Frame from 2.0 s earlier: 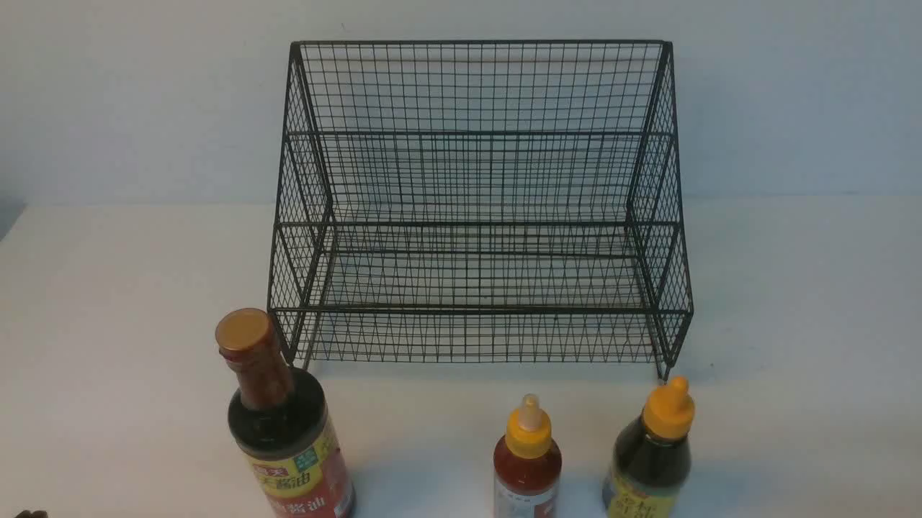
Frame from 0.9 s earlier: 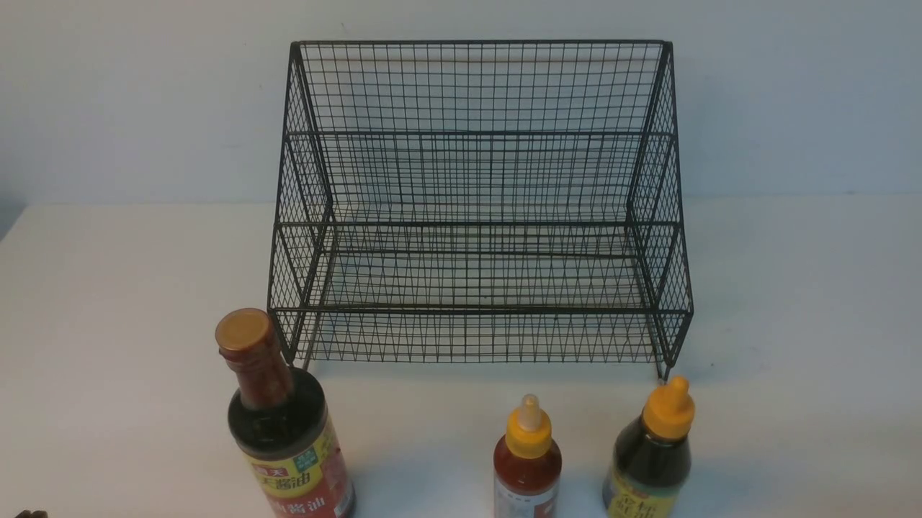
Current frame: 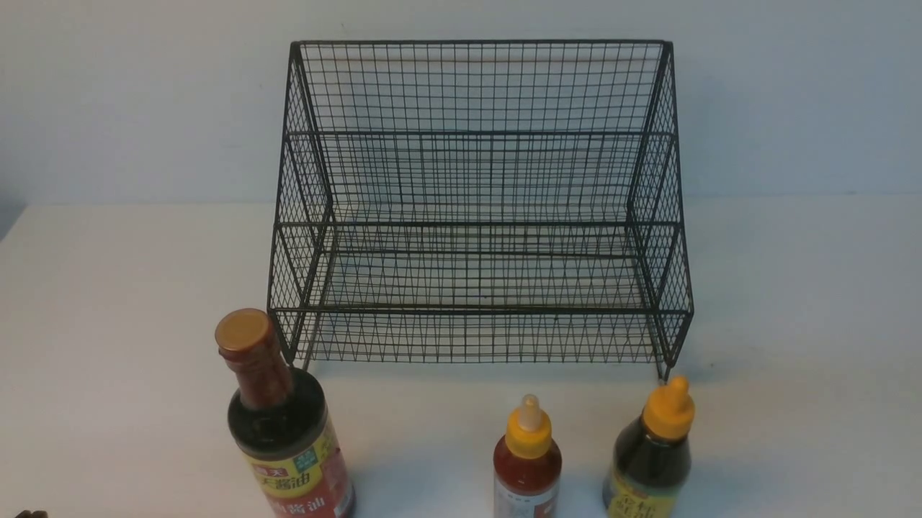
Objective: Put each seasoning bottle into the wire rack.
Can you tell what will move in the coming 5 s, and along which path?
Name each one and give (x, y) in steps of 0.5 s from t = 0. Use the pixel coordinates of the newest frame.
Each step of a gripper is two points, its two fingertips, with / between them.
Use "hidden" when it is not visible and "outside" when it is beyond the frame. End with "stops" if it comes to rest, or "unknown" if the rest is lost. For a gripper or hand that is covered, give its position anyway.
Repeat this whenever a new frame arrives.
small dark sauce bottle with orange cap: (651, 459) (651, 459) (650, 460) (649, 461) (659, 467) (675, 427) (650, 312) (630, 226) (633, 253) (635, 275) (634, 278)
robot's right gripper: outside (795, 457)/(806, 453) (668, 456)/(724, 420) (639, 446)/(694, 411) (661, 452)/(690, 429) (732, 409)/(764, 381) (673, 181)/(711, 156) (627, 205)/(661, 184) (642, 234)/(677, 226) (631, 232)/(667, 229) (624, 219)/(681, 212)

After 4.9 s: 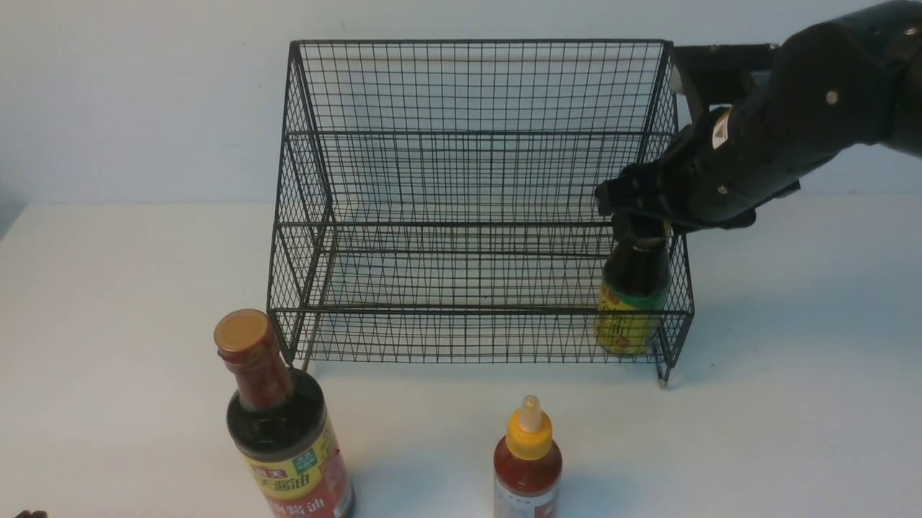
red sauce bottle with yellow cap: (527, 469) (527, 469) (527, 469) (527, 469) (527, 469) (527, 469) (527, 469) (519, 466) (513, 465) (511, 464) (506, 454)
robot's right gripper: (624, 228)/(671, 222) (685, 209)/(757, 200) (914, 162)/outside outside outside (904, 456)/(904, 456) outside (518, 490)/(556, 434) (498, 461)/(544, 413) (497, 462)/(535, 425) (502, 460)/(528, 434)

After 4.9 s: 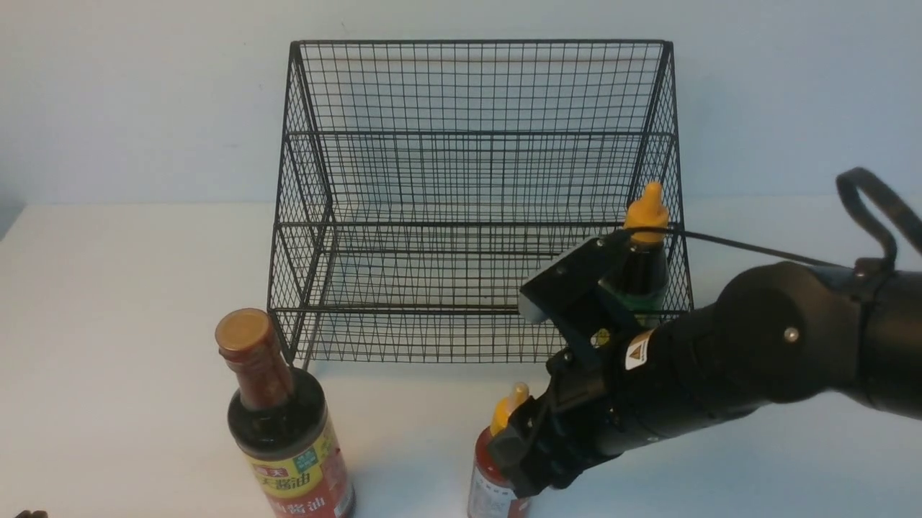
red sauce bottle with yellow cap: (504, 460) (511, 430) (493, 229) (524, 233) (527, 250) (531, 266) (533, 279) stops
robot's right gripper: (500, 454)/(526, 429) (515, 415)/(540, 383) (487, 208)/(518, 180) (507, 205)/(540, 188) (511, 243)/(545, 232) (511, 245)/(545, 237) (508, 230)/(561, 216) (592, 152)/(660, 139) outside outside (878, 427)/(878, 427)

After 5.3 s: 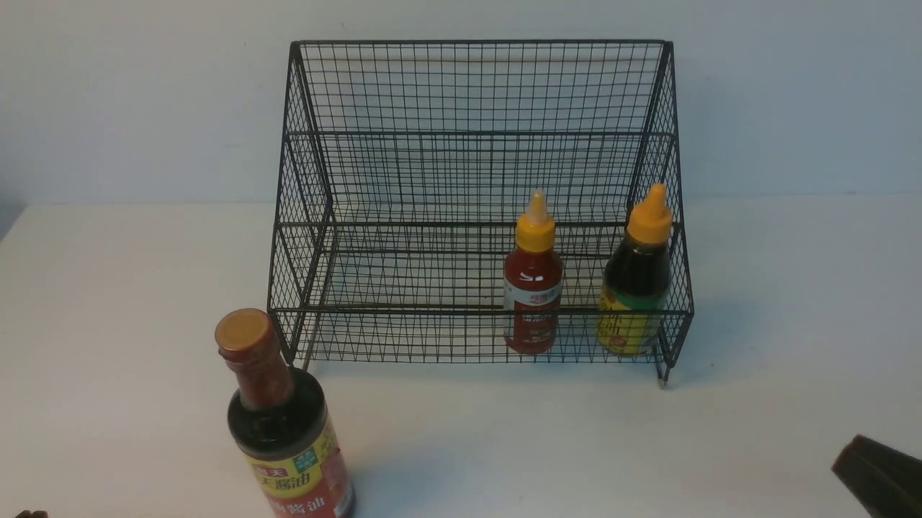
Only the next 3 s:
robot's right gripper: (862, 450)/(862, 450) outside outside outside stops

